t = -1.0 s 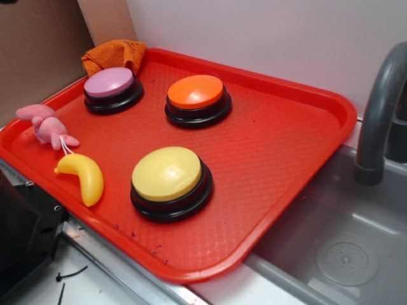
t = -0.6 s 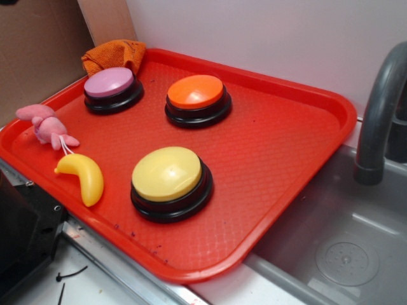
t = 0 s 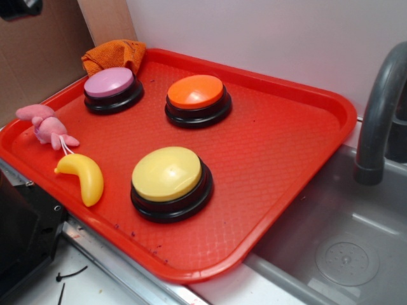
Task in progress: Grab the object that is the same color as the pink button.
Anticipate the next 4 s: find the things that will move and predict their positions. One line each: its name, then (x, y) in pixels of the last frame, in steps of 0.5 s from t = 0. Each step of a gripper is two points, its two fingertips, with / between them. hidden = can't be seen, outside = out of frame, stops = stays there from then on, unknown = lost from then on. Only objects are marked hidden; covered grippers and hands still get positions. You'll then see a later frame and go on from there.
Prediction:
pink plush bunny: (47, 126) (47, 126) (47, 126) (47, 127) (45, 125) (42, 121) (39, 117) (56, 68) (66, 38)
robot's right gripper: outside/(27, 11) outside/(31, 47) outside/(37, 82) outside/(41, 102) (16, 131)/(57, 110) (28, 130)/(52, 117) (32, 109)/(52, 101) (67, 60)/(87, 57) (90, 28)/(111, 28)

